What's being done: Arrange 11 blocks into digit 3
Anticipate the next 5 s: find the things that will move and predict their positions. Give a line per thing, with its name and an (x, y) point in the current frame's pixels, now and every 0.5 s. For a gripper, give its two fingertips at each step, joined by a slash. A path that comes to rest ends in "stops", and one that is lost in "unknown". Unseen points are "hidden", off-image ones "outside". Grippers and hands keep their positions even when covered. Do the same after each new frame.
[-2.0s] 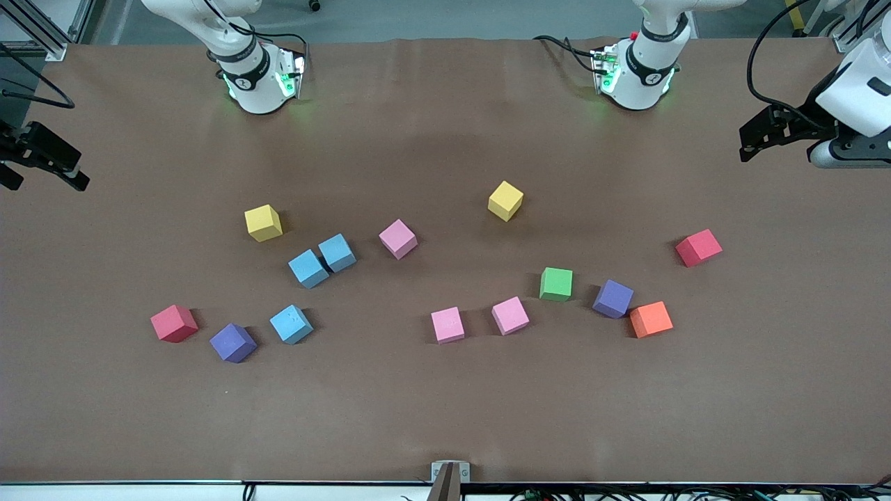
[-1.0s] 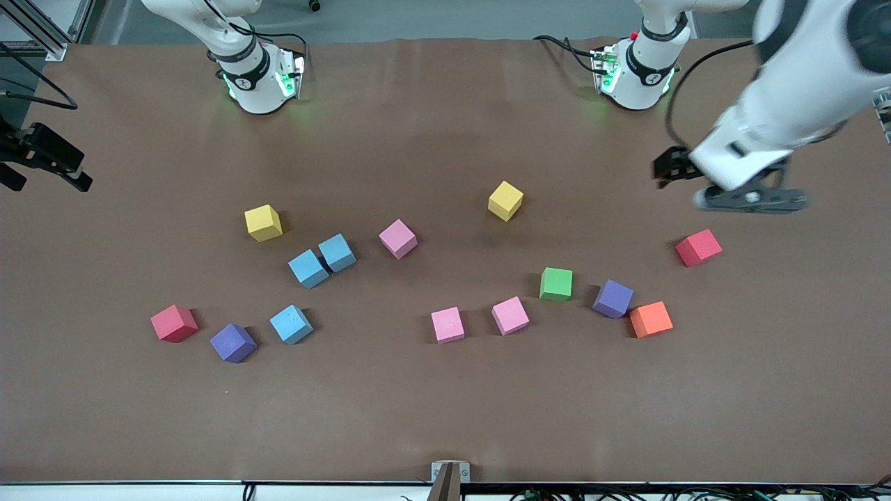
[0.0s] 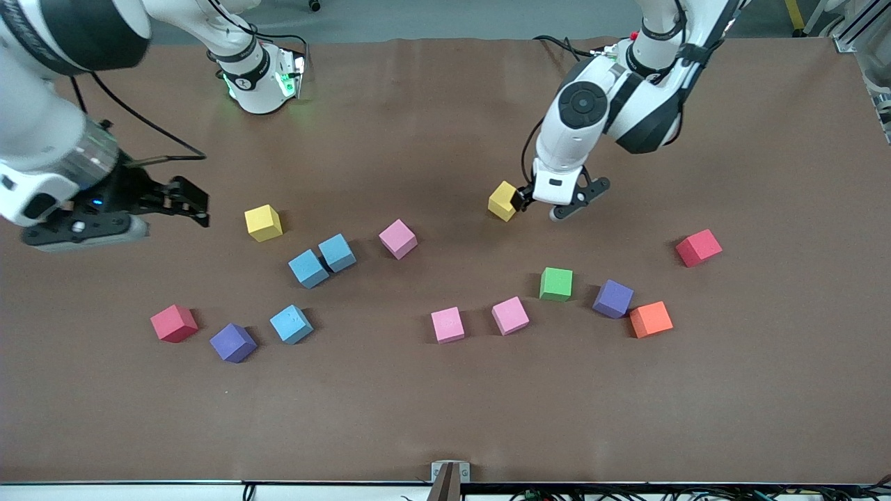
yellow cube: (505, 200) (505, 200) (505, 200) (505, 200) (491, 205) hidden hidden (465, 177) (460, 176) stops
pink cube: (398, 239) (398, 239) (398, 239) (398, 239) (398, 239) (398, 239) (398, 239) (396, 241) (380, 243) (365, 237) (362, 224)
robot's left gripper: (522, 208)/(554, 187) (505, 204)/(528, 179) (501, 208)/(522, 182) (499, 209)/(516, 188) (483, 207)/(498, 195) (478, 198)/(497, 190) (468, 193)/(488, 188) (450, 180)/(471, 179) stops
robot's right gripper: (151, 231)/(207, 222) (245, 223)/(295, 226) (328, 205)/(366, 223) (378, 207)/(406, 231) (386, 213)/(412, 237) (387, 218)/(411, 242) (386, 221)/(410, 244) (390, 229)/(407, 245) (377, 236)/(390, 252) (358, 226)/(370, 242) (355, 210)/(366, 226)

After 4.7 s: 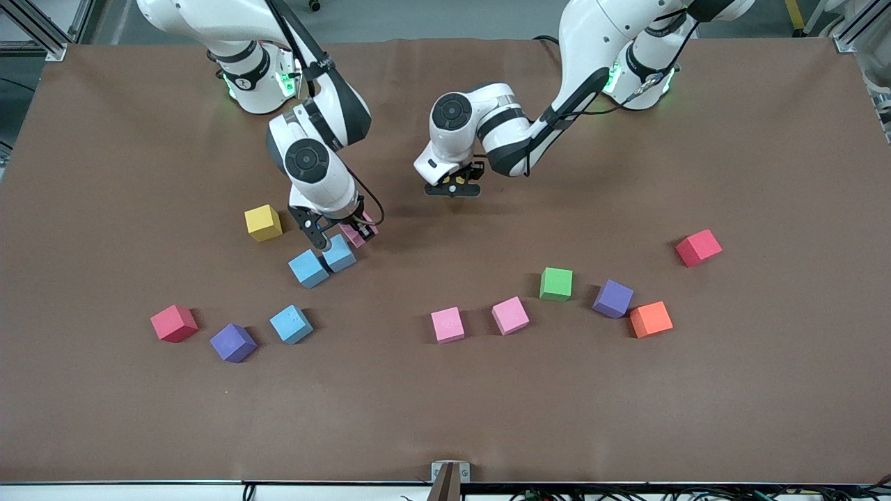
pink cube: (358, 230) (366, 220) (374, 210) (384, 203) (398, 194) (410, 189) (421, 189) (429, 187) stops
robot's left gripper: (444, 180)/(464, 181) (445, 182)/(465, 183) (445, 183)/(467, 184) (439, 189)/(474, 188) (469, 233)/(507, 222) (496, 288)/(531, 269) (504, 318)/(537, 296) (501, 322)/(532, 301) (499, 325)/(529, 305) (500, 322)/(520, 309) (496, 309)/(510, 295)
robot's right gripper: (354, 217)/(366, 234) (360, 206)/(369, 224) (374, 201)/(375, 221) (386, 193)/(385, 212) (401, 185)/(400, 203) (413, 178)/(413, 196) (426, 181)/(425, 199) (433, 180)/(432, 198) (435, 176)/(434, 193) (432, 168)/(430, 195) (416, 163)/(419, 196)

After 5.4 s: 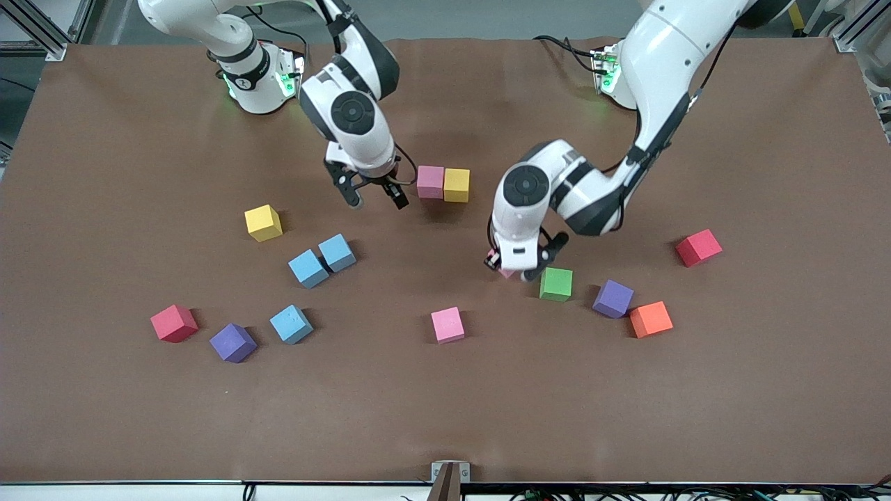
pink cube: (505, 260) (504, 220) (491, 200) (487, 193) (484, 188) stops
light blue cube: (337, 253) (337, 253) (337, 253) (337, 253) (337, 253) (341, 251) (344, 249) (360, 243) (394, 229) (416, 214) (423, 210)
robot's left gripper: (499, 265)/(512, 250) (504, 225)/(507, 206) (491, 209)/(489, 191) (487, 203)/(485, 185) (483, 197)/(482, 179) (481, 194)/(480, 177) (480, 194)/(479, 176) (480, 194)/(478, 175) (481, 200)/(479, 169) (485, 200)/(482, 168) (507, 225)/(508, 189)
robot's right gripper: (380, 172)/(399, 201) (337, 207)/(373, 213) (320, 243)/(355, 227) (327, 255)/(357, 234) (321, 260)/(352, 239) (325, 261)/(354, 241) (331, 258)/(349, 246) (349, 247)/(368, 241) (385, 229)/(405, 226) (407, 213)/(427, 211) (414, 211)/(433, 209)

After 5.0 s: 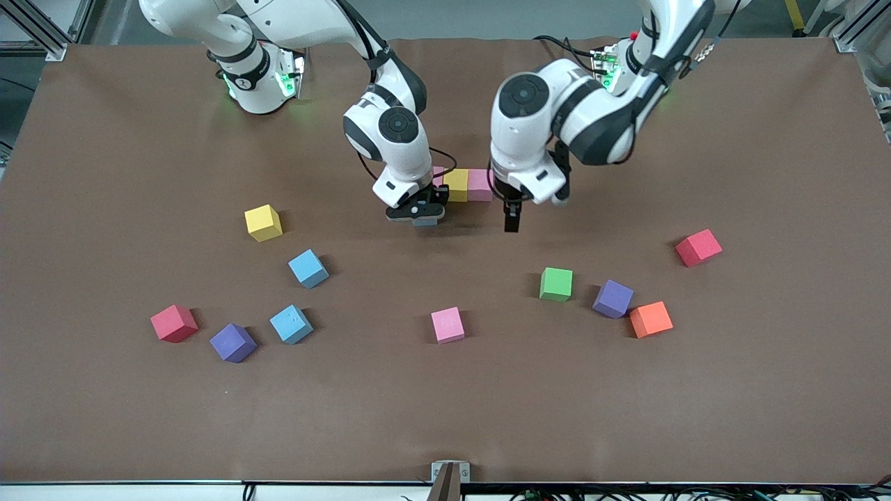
robot's left gripper: (509, 226)/(509, 190) (530, 286)/(543, 248) (549, 314)/(571, 282) (564, 313)/(599, 292) (569, 305)/(610, 298) (567, 298)/(609, 298) (563, 291)/(604, 292) (551, 288)/(590, 289) (540, 286)/(578, 285) (539, 283)/(574, 283) (542, 285)/(567, 285)
robot's right gripper: (414, 211)/(433, 209) (416, 209)/(436, 207) (417, 208)/(436, 207) (418, 207)/(437, 206) (419, 206)/(438, 205) (406, 204)/(437, 205) (395, 208)/(432, 214) (356, 238)/(396, 242) (295, 300)/(334, 285) (277, 335)/(311, 312) (271, 340)/(304, 316)

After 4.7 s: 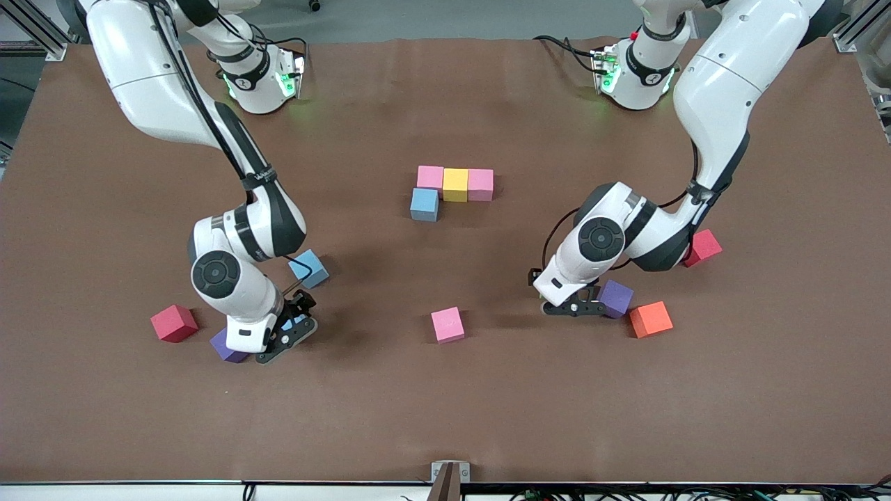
light blue cube: (291, 324) (293, 324) (294, 324) (313, 316) (363, 292) (413, 268) (420, 245) (423, 233) (423, 230) stops
green cube: hidden hidden hidden (534, 286) (528, 284) (522, 283) (515, 278) (510, 274) (506, 272) (501, 268) (497, 265)
robot's left gripper: (539, 284)/(571, 284) (543, 285)/(566, 285) (540, 289)/(561, 285) (524, 290)/(542, 279) (524, 293)/(540, 278) (518, 288)/(535, 272) (513, 284)/(527, 267) (508, 282)/(521, 263) (505, 279)/(517, 260) (502, 276)/(512, 257) (497, 273)/(506, 252)
robot's right gripper: (271, 339)/(305, 315) (274, 340)/(306, 316) (283, 337)/(304, 321) (302, 325)/(321, 312) (370, 288)/(392, 282) (401, 263)/(422, 262) (405, 244)/(426, 242) (411, 232)/(432, 232) (412, 231)/(433, 231) (410, 228)/(439, 227) (402, 231)/(438, 232)

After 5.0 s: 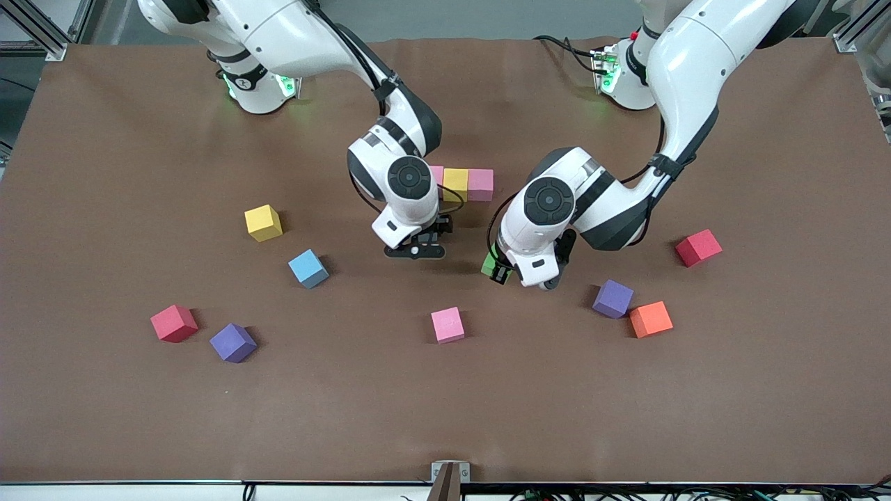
light blue cube: (309, 269) (309, 269) (309, 269) (309, 269) (309, 269) (311, 269) (319, 269) (331, 269) (380, 268) (410, 262) (421, 254)
green cube: (497, 264) (493, 260) (490, 256) (482, 244) (466, 231) (453, 225) stops
robot's left gripper: (497, 273)/(506, 252) (496, 272)/(503, 250) (490, 265)/(493, 243) (489, 252)/(485, 231) (467, 238)/(464, 218) (456, 232)/(454, 213) (452, 234)/(451, 214) (453, 235)/(452, 216) (453, 236)/(452, 215) (459, 242)/(457, 209) (468, 242)/(465, 208)
robot's right gripper: (401, 231)/(438, 232) (358, 253)/(397, 246) (293, 282)/(329, 262) (289, 280)/(320, 257) (294, 278)/(323, 255) (298, 278)/(322, 260) (303, 277)/(319, 264) (316, 277)/(334, 266) (373, 268)/(392, 262) (399, 261)/(419, 260) (411, 254)/(430, 254)

